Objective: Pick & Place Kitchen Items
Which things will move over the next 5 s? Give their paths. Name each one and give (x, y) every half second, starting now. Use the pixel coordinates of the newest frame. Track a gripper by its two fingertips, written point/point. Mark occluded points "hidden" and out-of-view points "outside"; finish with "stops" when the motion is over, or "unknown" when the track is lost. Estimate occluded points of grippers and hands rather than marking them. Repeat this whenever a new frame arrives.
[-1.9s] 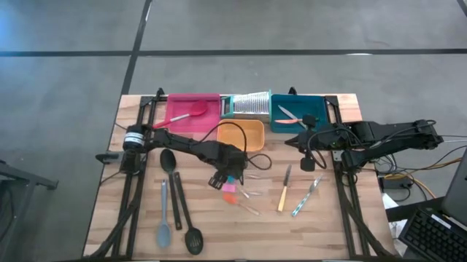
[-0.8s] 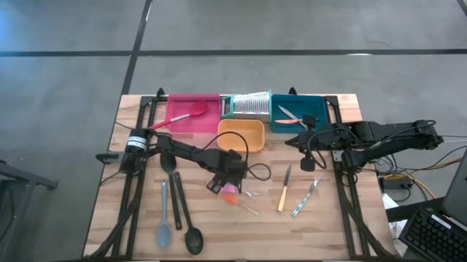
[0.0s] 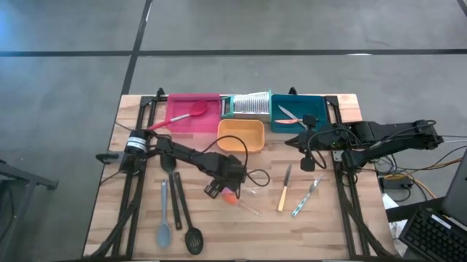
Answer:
blue silicone brush with clear handle: (240, 186) (239, 186) (239, 183) (239, 176) (242, 152) (241, 139) (241, 133) (239, 136) (238, 141) stops
robot's left gripper: (230, 177)/(224, 184) (228, 177)/(227, 179) (228, 177)/(228, 177) (228, 170)/(228, 171) (233, 144)/(233, 144) (231, 133)/(231, 133) (230, 135)/(230, 135) (228, 140)/(228, 141) (227, 140)/(227, 143) (229, 133)/(228, 140) (238, 129)/(237, 137)

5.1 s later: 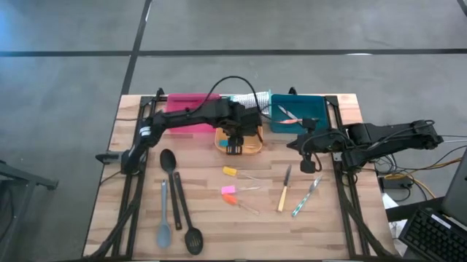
black slotted spoon: (188, 217) (188, 217) (188, 217) (188, 217) (188, 217) (188, 217) (187, 217) (187, 218) (188, 216) (191, 210) (201, 179)
robot's left gripper: (241, 131)/(240, 139) (242, 158)/(240, 167) (226, 174)/(224, 183) (202, 183)/(199, 191) (193, 208)/(189, 215) (192, 208)/(187, 215) (193, 213)/(187, 220) (193, 215)/(186, 221) (193, 214)/(186, 219) (194, 212)/(191, 214) (208, 182)/(205, 184)

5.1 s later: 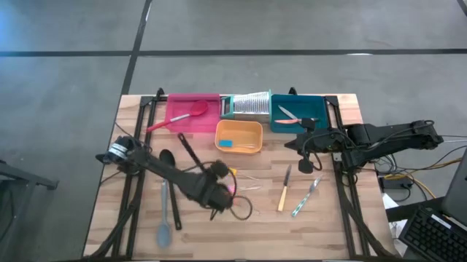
black slotted spoon: (204, 172) (193, 130) (185, 106) (183, 111) (184, 116) (184, 119) stops
robot's left gripper: (212, 173)/(209, 175) (205, 128)/(205, 132) (185, 103)/(187, 106) (186, 110)/(187, 112) (187, 116)/(188, 118) (185, 115)/(188, 119) (184, 112)/(188, 119) (184, 103)/(189, 110) (199, 111)/(203, 120) (224, 139)/(226, 150) (231, 160)/(229, 171)

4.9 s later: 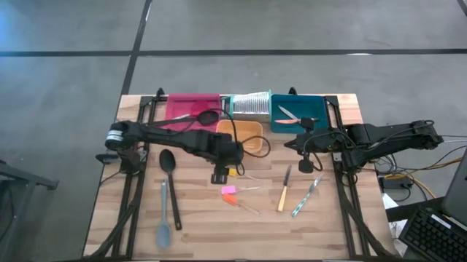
yellow silicone brush with clear handle: (240, 174) (240, 174) (240, 174) (240, 172) (240, 171) (239, 164) (239, 157) (239, 147) (239, 136) stops
robot's left gripper: (230, 158)/(229, 169) (235, 165)/(235, 175) (235, 164)/(236, 174) (232, 167)/(233, 177) (232, 167)/(233, 176) (234, 172)/(234, 174) (235, 170)/(235, 172) (236, 140)/(236, 142) (230, 130)/(231, 131) (230, 138)/(230, 139) (229, 142)/(229, 143)

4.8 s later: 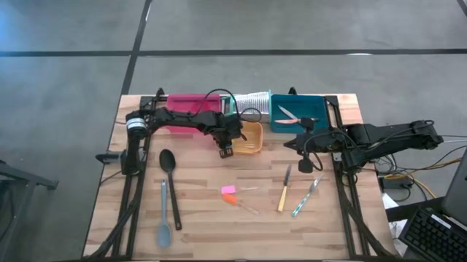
robot's left gripper: (229, 142)/(229, 143) (229, 140)/(230, 145) (228, 134)/(230, 143) (245, 145)/(245, 156) (218, 167)/(217, 180) (202, 160)/(203, 174) (203, 161)/(203, 175) stops
robot's right gripper: (284, 146)/(284, 146) (284, 146)/(284, 146) (284, 146)/(284, 146) (284, 147)/(284, 147) (264, 143)/(264, 143) (252, 149)/(252, 149) (252, 170)/(252, 169) (257, 184)/(257, 184) (264, 172)/(264, 172) (274, 175)/(274, 175) (274, 173)/(274, 173)

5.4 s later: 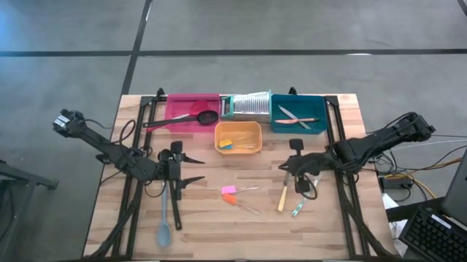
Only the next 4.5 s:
robot's left gripper: (205, 163)/(205, 177) (205, 163)/(205, 177) (205, 163)/(205, 177) (205, 164)/(205, 177) (205, 164)/(205, 177) (205, 164)/(205, 177) (205, 163)/(205, 176) (199, 144)/(203, 156) (187, 125)/(196, 135) (190, 118)/(198, 127)
robot's right gripper: (279, 168)/(279, 168) (280, 166)/(280, 166) (285, 162)/(285, 154) (285, 169)/(284, 158) (286, 182)/(283, 174) (285, 200)/(281, 190) (273, 201)/(275, 193) (272, 200)/(277, 194) (276, 194)/(287, 190) (277, 192)/(287, 192)

